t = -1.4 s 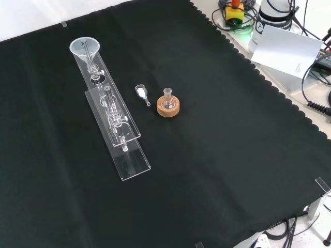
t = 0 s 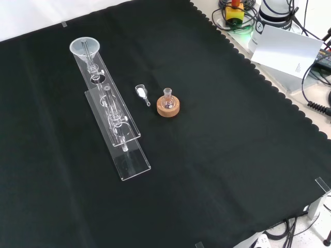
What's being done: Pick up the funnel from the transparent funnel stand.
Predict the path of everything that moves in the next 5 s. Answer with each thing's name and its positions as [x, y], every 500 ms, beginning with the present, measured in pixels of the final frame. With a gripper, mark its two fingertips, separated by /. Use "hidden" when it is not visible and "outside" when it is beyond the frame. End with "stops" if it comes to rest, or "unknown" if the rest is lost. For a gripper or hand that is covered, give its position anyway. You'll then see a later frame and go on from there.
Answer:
robot gripper: outside outside outside [63, 3]/[105, 13] [59, 20]/[101, 26] [57, 30]/[102, 34] [59, 37]/[106, 40] [62, 43]/[110, 45] [62, 48]/[111, 49] [63, 51]/[111, 52] [62, 52]/[111, 53]

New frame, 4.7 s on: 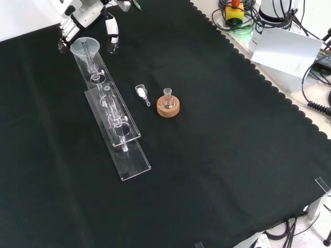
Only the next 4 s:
translucent plastic funnel: [85, 50] [85, 50] [85, 50] [86, 50] [86, 50] [86, 45] [86, 38] [92, 21] [97, 8]
robot gripper: [63, 52]/[111, 53] [62, 53]/[110, 54] [61, 54]/[108, 55] [62, 54]/[107, 55] [64, 54]/[105, 54] [64, 49]/[105, 50] [63, 42]/[104, 44] [68, 24]/[110, 28] [72, 10]/[115, 15]

